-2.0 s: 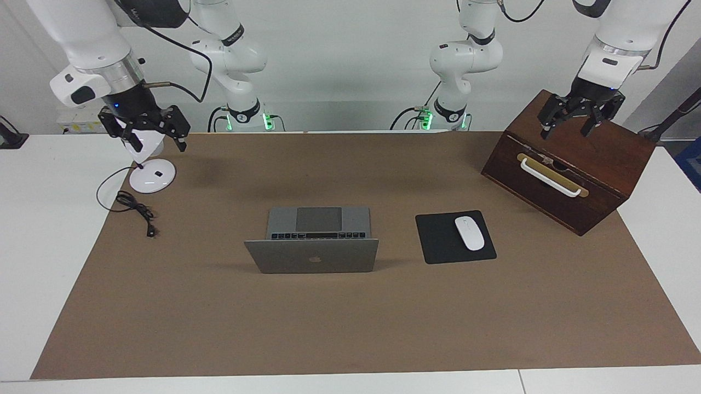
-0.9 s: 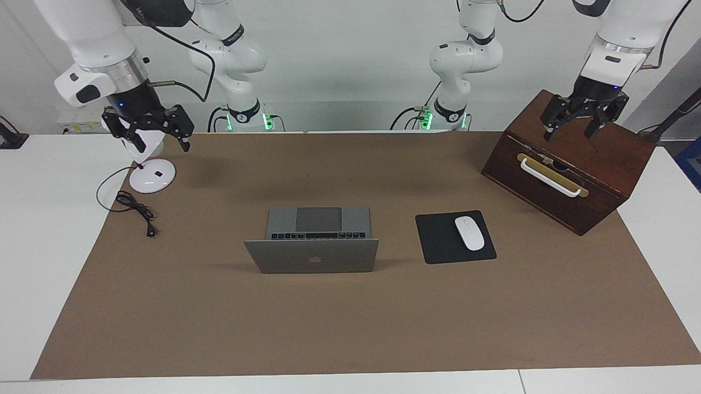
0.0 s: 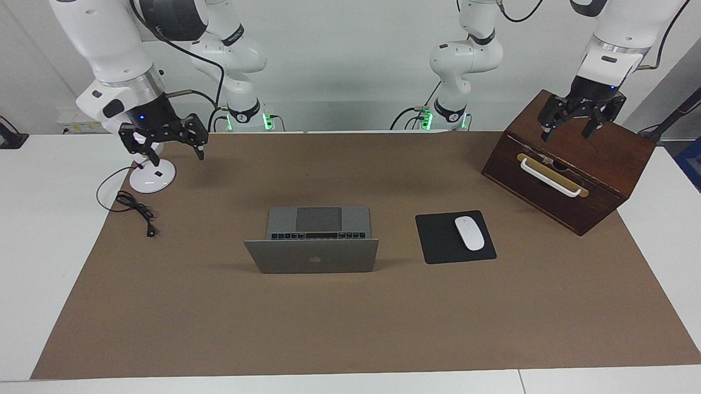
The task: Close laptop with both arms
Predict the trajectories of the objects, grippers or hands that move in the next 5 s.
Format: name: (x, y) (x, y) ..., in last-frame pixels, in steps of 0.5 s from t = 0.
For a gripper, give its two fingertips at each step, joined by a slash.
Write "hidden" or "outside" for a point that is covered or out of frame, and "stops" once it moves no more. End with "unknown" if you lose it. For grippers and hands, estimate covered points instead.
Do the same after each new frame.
robot's left gripper: (546, 138)/(584, 135) (544, 138)/(582, 135) (550, 141)/(587, 137) (547, 144)/(583, 140) (547, 143)/(584, 139) (546, 142)/(583, 139) (546, 141)/(582, 138) (542, 146)/(579, 142) (505, 158)/(520, 158) (468, 158)/(468, 158) (420, 168)/(421, 168)
robot's right gripper: (162, 166)/(203, 160) (171, 168)/(213, 161) (180, 187)/(221, 178) (199, 215)/(240, 204) (212, 246)/(252, 233) (246, 265)/(254, 262) (269, 274)/(270, 274) (271, 286)/(271, 286) (281, 285)/(281, 285) (289, 282)/(289, 281) (289, 276)/(290, 276)

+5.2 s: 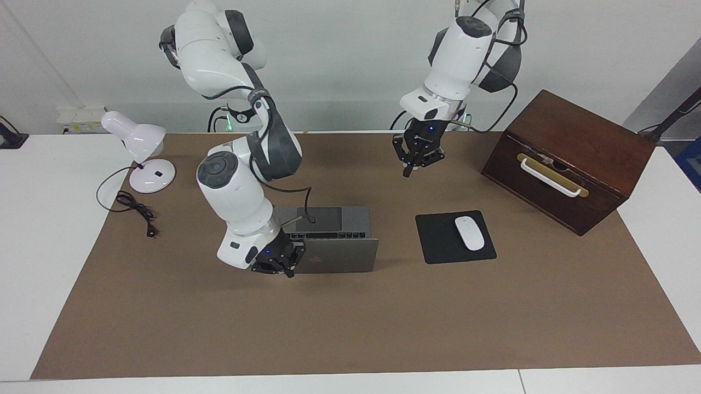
robot's left gripper: (408, 174)/(408, 174) (374, 194)/(374, 194) (364, 205)/(365, 205) (354, 212)/(354, 212) (359, 212)/(359, 213) stops
robot's right gripper: (289, 275)/(290, 275) (289, 275)/(289, 275) (289, 274)/(289, 274) (289, 273)/(290, 273) (289, 272)/(290, 272) (290, 272)/(290, 272) (290, 267)/(290, 267) (290, 256)/(291, 256) (291, 246)/(292, 246) (291, 241)/(291, 241) (291, 240)/(291, 240)

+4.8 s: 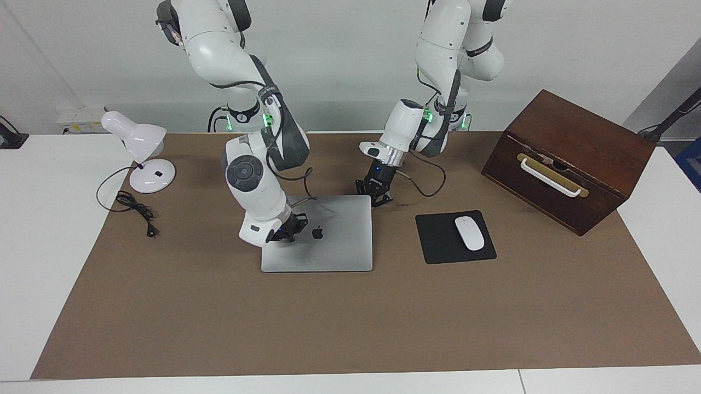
robot's left gripper: (363, 216)/(363, 216) (363, 216)/(363, 216) (363, 216)/(363, 216) (363, 216)/(363, 216) (363, 216)/(363, 216) (364, 215)/(364, 215) (372, 204)/(372, 204) (389, 187)/(389, 188) (416, 173)/(416, 173) (452, 156)/(459, 158) (472, 141)/(505, 147)
robot's right gripper: (291, 240)/(291, 240) (291, 239)/(291, 239) (292, 239)/(292, 239) (289, 231)/(289, 231) (263, 203)/(269, 202) (220, 177)/(254, 169) (214, 179)/(251, 170) (189, 175)/(227, 169) (186, 172)/(225, 166) (186, 168)/(225, 162) (185, 165)/(224, 160)

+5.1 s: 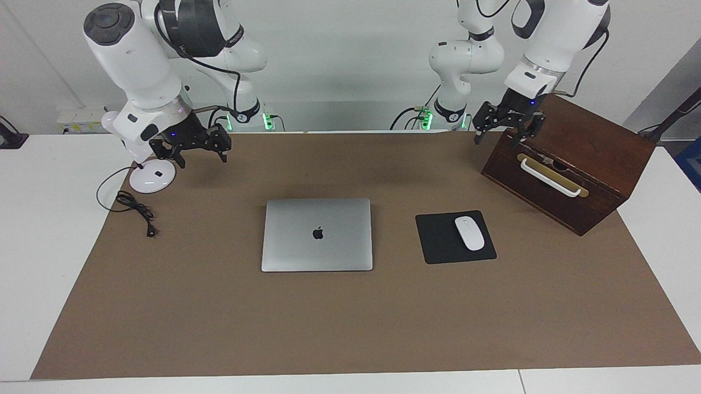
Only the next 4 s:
robot's left gripper: (479, 142)/(511, 146) (529, 135)/(562, 135) (539, 135)/(575, 134) (542, 137)/(578, 136) (533, 146)/(568, 145) stops
robot's right gripper: (184, 165)/(223, 160) (174, 166)/(214, 162) (173, 165)/(212, 162) (163, 165)/(202, 163) stops

